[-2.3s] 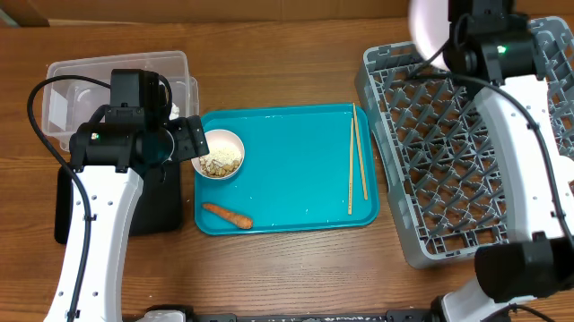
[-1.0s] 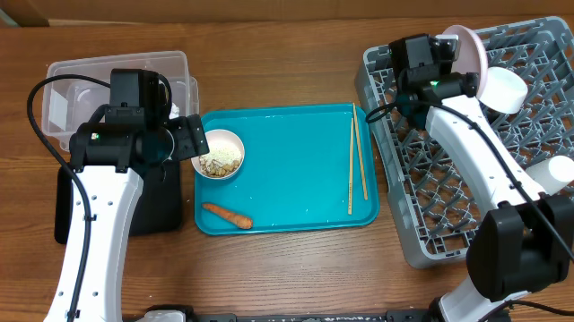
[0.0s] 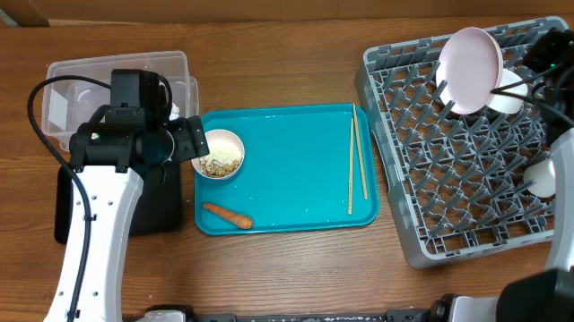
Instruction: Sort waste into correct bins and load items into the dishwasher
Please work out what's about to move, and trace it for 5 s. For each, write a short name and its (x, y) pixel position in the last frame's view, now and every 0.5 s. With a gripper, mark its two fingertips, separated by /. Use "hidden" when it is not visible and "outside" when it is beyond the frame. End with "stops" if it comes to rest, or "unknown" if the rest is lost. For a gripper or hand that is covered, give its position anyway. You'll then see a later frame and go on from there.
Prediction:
pink plate: (469, 71) (469, 71) (449, 75) (444, 76) stops
robot's left gripper: (159, 151)/(202, 139) (159, 153)/(202, 140) (159, 153)/(202, 140) (159, 153)/(202, 140) (157, 157)/(201, 144) (202, 150)/(242, 144) (225, 154)/(260, 149) (241, 148)/(265, 144) (251, 156)/(257, 155) (250, 154)/(250, 154) (239, 160)/(240, 160)
robot's right gripper: (558, 39)/(558, 39) (509, 58)/(510, 58) (473, 74)/(473, 74) (467, 72)/(478, 76) (433, 85)/(452, 87) (366, 144)/(391, 141) (359, 150)/(382, 147) (360, 152)/(382, 149) stops

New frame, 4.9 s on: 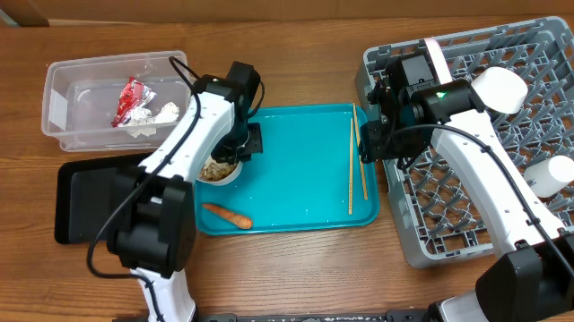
small pink bowl: (216, 159) (170, 165) (157, 178) (152, 181) (154, 175) (150, 174) (148, 173) (163, 172) (231, 150) hidden (300, 145)
rice and food scraps: (216, 165) (170, 173) (154, 189) (143, 202) (139, 209) (145, 205) (146, 203) (146, 202) stops
robot's left gripper: (242, 160)/(243, 160) (197, 158)/(197, 157) (175, 172)/(175, 172) (160, 169)/(160, 169) (154, 162)/(154, 162) (148, 160)/(148, 159) (147, 159)/(147, 158) (163, 164)/(163, 164) (250, 138)/(250, 138) (324, 154)/(325, 154) (299, 152)/(325, 163)
robot's right gripper: (361, 153)/(383, 150) (365, 154)/(386, 151) (366, 156)/(388, 153) (366, 157)/(388, 154) (366, 157)/(388, 154) (366, 158)/(388, 155) (367, 159)/(389, 156) (368, 159)/(388, 157) (378, 155)/(397, 154) stops

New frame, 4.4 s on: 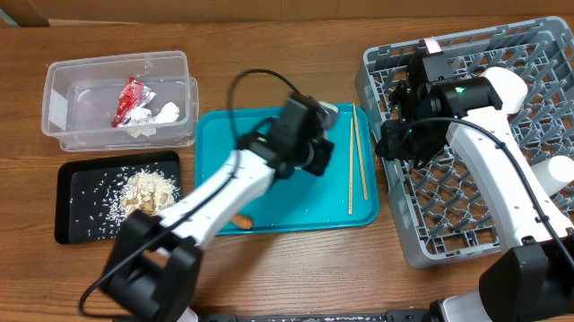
small pink bowl: hidden hidden (300, 145) (300, 145) (311, 153) hidden hidden hidden hidden (561, 95) (560, 96)
robot's left gripper: (324, 150)/(324, 150) (302, 153)/(325, 163) (228, 113)/(266, 114) (164, 123)/(201, 109) stops
robot's right gripper: (382, 154)/(401, 153) (381, 153)/(401, 153) (359, 121)/(382, 119) (322, 146)/(342, 144) (333, 158)/(333, 158) (411, 74)/(411, 74) outside outside outside outside outside

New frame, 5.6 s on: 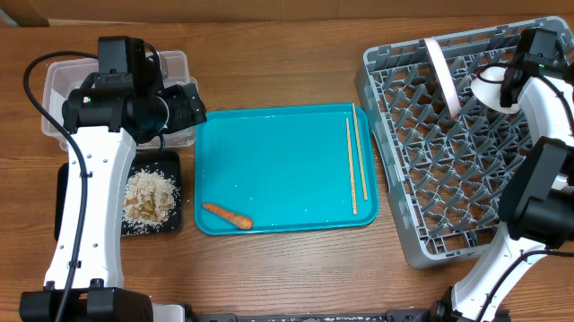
small pink bowl: (560, 97) (560, 97) (560, 97) (557, 98) (553, 99) (549, 100) (545, 102) stops
robot's left gripper: (166, 122)/(203, 108) (166, 122)/(203, 108) (166, 123)/(204, 109) (166, 122)/(204, 108) (165, 121)/(204, 107) (165, 121)/(205, 106) (164, 134)/(207, 117) (167, 142)/(210, 125) stops
robot's right gripper: outside outside outside outside (558, 105)/outside (517, 78)/(566, 95) (399, 111)/(440, 118) (328, 146)/(368, 143) (322, 167)/(358, 166) (326, 173)/(359, 172) (342, 176)/(350, 176)

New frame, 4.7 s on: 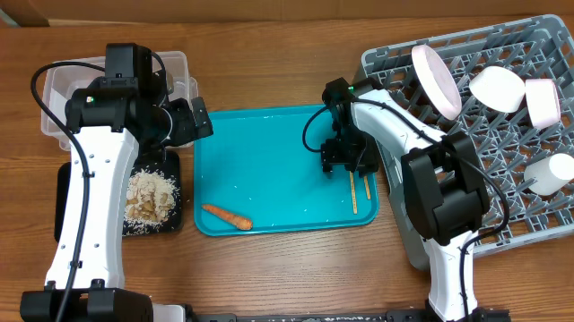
wooden chopstick: (351, 166) (346, 166) (357, 161) (392, 152) hidden hidden hidden hidden hidden hidden hidden
robot's right gripper: (331, 177)/(360, 176) (343, 176)/(347, 176) (345, 173)/(345, 173) (393, 151)/(393, 151) (418, 163)/(418, 163) (404, 166)/(418, 163) (369, 130)/(396, 123) (343, 157)/(367, 150) (345, 170)/(368, 165) (352, 172)/(356, 171) (359, 169)/(359, 169)

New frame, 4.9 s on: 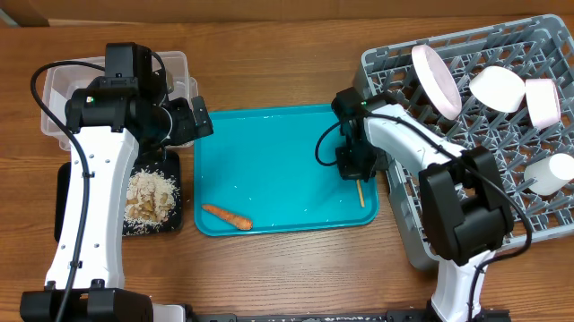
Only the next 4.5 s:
wooden chopstick: (353, 158) (396, 98) (415, 135) (406, 155) stops
orange carrot: (228, 216) (228, 216) (228, 216) (228, 216) (228, 216) (228, 216) (228, 216) (221, 209) (205, 191) (189, 173)
robot's left gripper: (167, 141)/(210, 124) (167, 141)/(210, 124) (167, 140)/(210, 123) (167, 140)/(210, 123) (177, 169)/(221, 149) (209, 225)/(248, 201) (216, 227)/(250, 201) (219, 227)/(250, 203) (235, 210)/(240, 206) (217, 175)/(222, 171)
robot's right gripper: (358, 178)/(359, 178) (407, 129)/(408, 129) (420, 160)/(420, 159) (409, 169)/(424, 166) (372, 122)/(414, 118) (365, 124)/(406, 121) stops

